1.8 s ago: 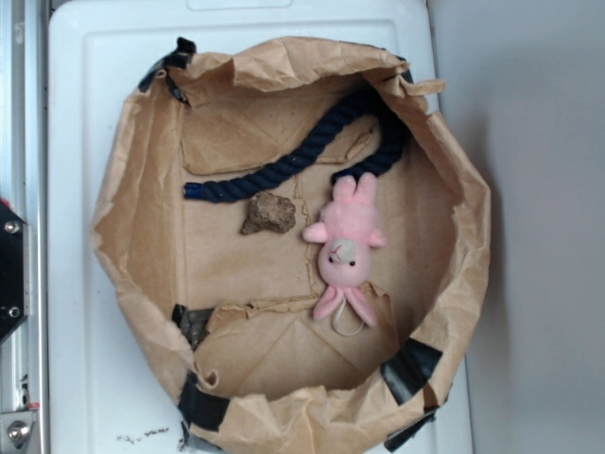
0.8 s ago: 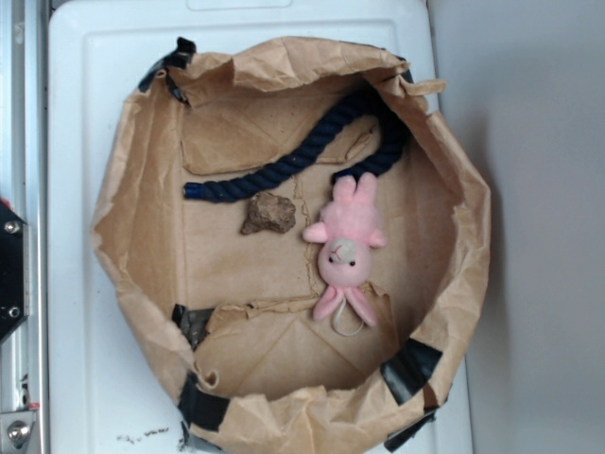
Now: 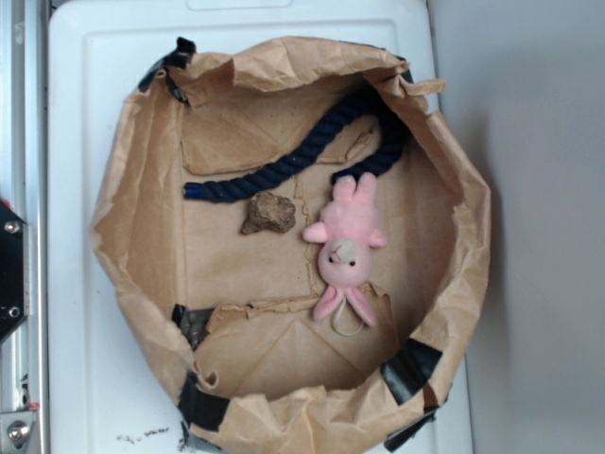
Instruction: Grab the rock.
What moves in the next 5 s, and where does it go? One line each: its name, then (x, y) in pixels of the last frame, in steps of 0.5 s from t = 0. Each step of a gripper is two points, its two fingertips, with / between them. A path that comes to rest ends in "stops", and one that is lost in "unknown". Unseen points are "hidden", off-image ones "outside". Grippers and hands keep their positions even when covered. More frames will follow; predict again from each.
black robot gripper: outside (113, 144)/(102, 47) (111, 148)/(98, 50) (132, 223)/(118, 123) (197, 276)/(185, 170) (192, 306)/(196, 198) (181, 284)/(196, 176) (173, 265)/(192, 156) (203, 259)/(217, 152) (238, 266)/(247, 162) (212, 318)/(232, 212)

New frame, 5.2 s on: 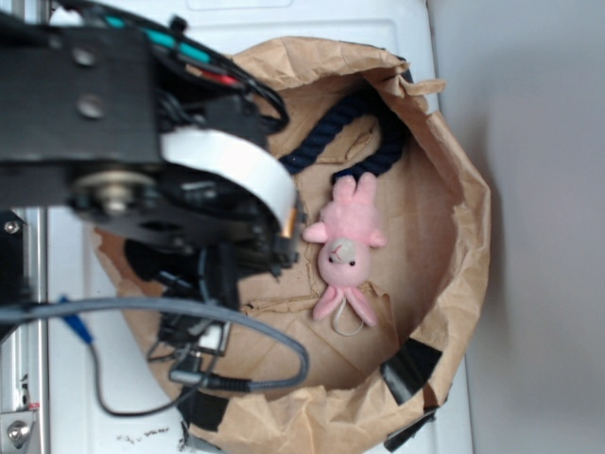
black robot gripper: (197, 339)/(223, 232) (205, 342)/(234, 236) (216, 340)/(241, 235) (250, 324)/(273, 226) (297, 300)/(321, 212) (330, 276)/(355, 197) (307, 257)/(336, 180) (283, 238)/(316, 162) (287, 242)/(320, 170) (262, 275)/(292, 200) (200, 313)/(240, 217)

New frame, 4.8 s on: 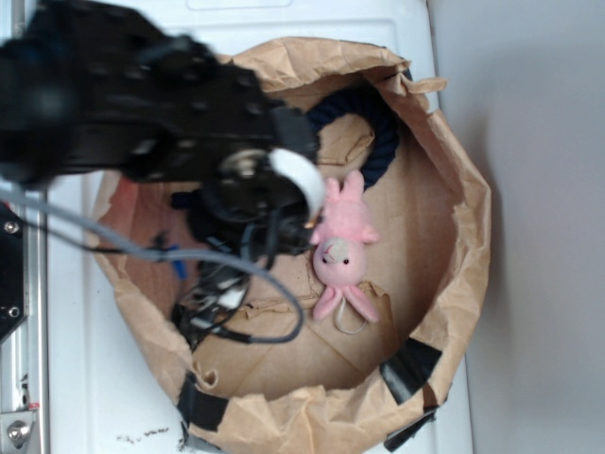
black robot gripper: (216, 305)/(248, 219) (176, 325)/(227, 214) (180, 331)/(234, 214) (180, 319)/(225, 214) (197, 303)/(233, 208) (239, 281)/(269, 195) (282, 259)/(304, 182) (292, 263)/(310, 208) (289, 264)/(307, 211) (260, 280)/(286, 203) (244, 288)/(275, 203)

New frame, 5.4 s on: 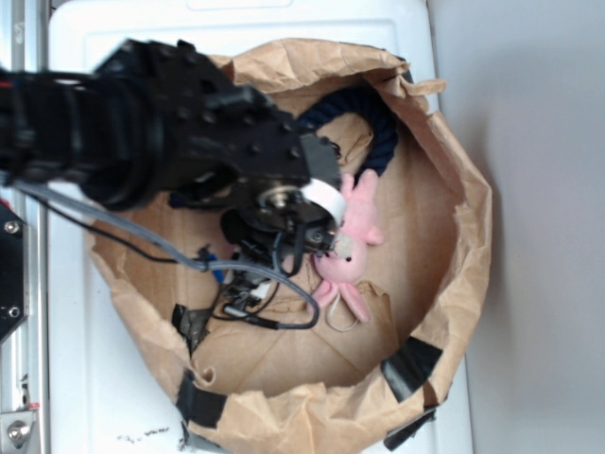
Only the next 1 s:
black robot gripper: (251, 291)/(284, 204) (261, 274)/(283, 213) (261, 270)/(277, 229)

